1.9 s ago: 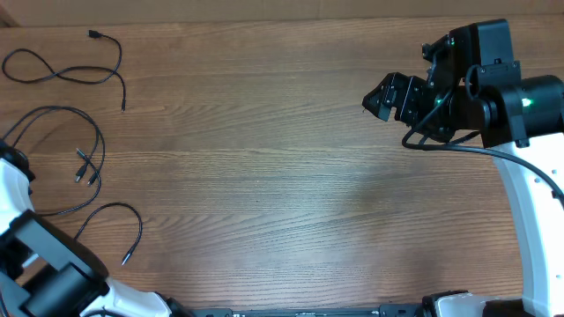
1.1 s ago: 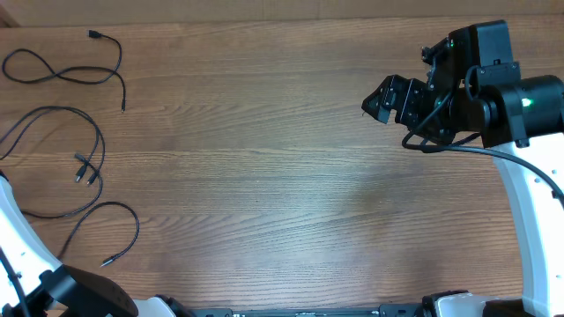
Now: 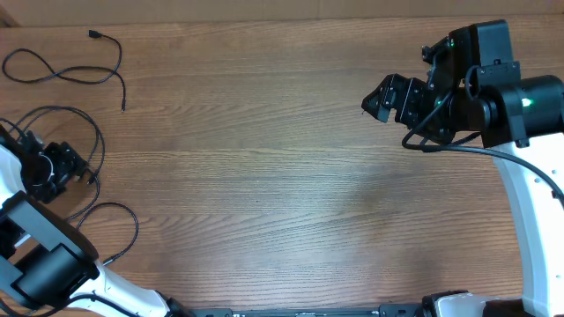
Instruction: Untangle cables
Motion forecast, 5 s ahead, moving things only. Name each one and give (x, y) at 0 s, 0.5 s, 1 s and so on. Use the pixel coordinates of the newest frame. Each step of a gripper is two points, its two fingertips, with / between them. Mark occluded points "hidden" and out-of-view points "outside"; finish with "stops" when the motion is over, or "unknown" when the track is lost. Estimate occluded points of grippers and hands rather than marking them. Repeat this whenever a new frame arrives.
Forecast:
long black cable: (68, 219) (68, 222) (68, 224) (68, 224) (69, 232) (70, 234) (71, 236) stops
robot's left gripper: (67, 187)/(88, 165) (85, 186)/(105, 170) (99, 188)/(118, 177) (105, 185)/(106, 184) (108, 190)/(109, 190) (93, 173)/(93, 173) (105, 192)/(105, 191) (107, 199)/(110, 195) (63, 207)/(72, 191) outside/(11, 257) outside

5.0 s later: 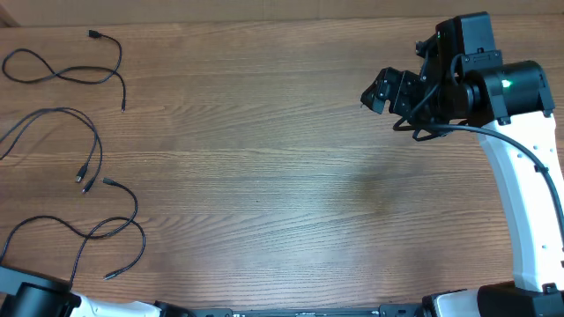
robot's left gripper: outside outside/(4, 274) outside/(14, 274) outside/(4, 263) outside/(4, 262) outside/(4, 235) (21, 307)/outside outside outside (3, 301)/outside (5, 315)/outside

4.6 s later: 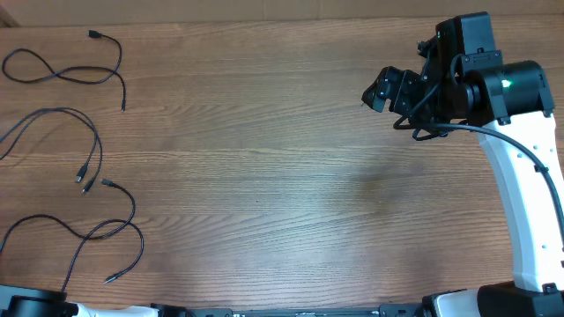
long black cable: (71, 240) (71, 243) (71, 247) (71, 250) (71, 241) (61, 230) (55, 227) stops
robot's left gripper: (6, 301)/outside outside (1, 313)/outside outside outside outside outside (12, 261)/(24, 214) (73, 266)/(90, 225) (76, 263)/(94, 224) (81, 257)/(108, 221)
robot's right gripper: (370, 104)/(413, 119) (370, 104)/(413, 118) (370, 107)/(413, 122) (371, 110)/(414, 125) (371, 111)/(414, 126) (371, 111)/(414, 126) (370, 112)/(415, 126) (375, 110)/(421, 125) (379, 110)/(426, 124) stops

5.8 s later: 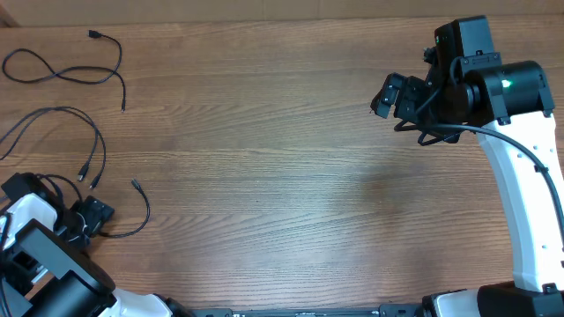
long black cable: (55, 227) (56, 226) (67, 219) stops
robot's left gripper: (83, 258)/(108, 221) (90, 248)/(101, 230) (104, 223)/(106, 216) (98, 236)/(108, 201) (87, 191)/(109, 154) (188, 159)/(230, 161) (165, 186)/(217, 189) (149, 210)/(204, 213) stops
robot's right gripper: (379, 112)/(426, 127) (379, 112)/(427, 127) (379, 114)/(427, 129) (380, 116)/(427, 130) (371, 121)/(417, 136) (386, 139)/(435, 154) (445, 196)/(503, 215) (450, 205)/(508, 225) (450, 205)/(508, 225) (461, 201)/(521, 223) (442, 175)/(498, 183)

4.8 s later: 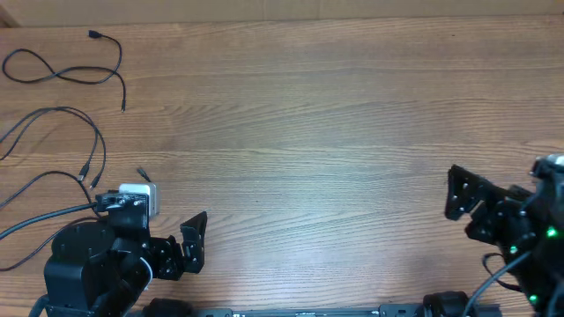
robot's left gripper: (148, 210)/(203, 213) (148, 210)/(203, 213) (148, 210)/(203, 213) (148, 210)/(203, 213) (148, 210)/(203, 213) (148, 210)/(203, 213) (148, 210)/(203, 213) (151, 206)/(205, 210) (154, 194)/(204, 197) (157, 185)/(206, 189) (159, 184)/(204, 185)
robot's right gripper: (454, 177)/(512, 192) (421, 180)/(473, 180) (406, 179)/(455, 172) (406, 180)/(454, 174) (411, 179)/(460, 176) stops

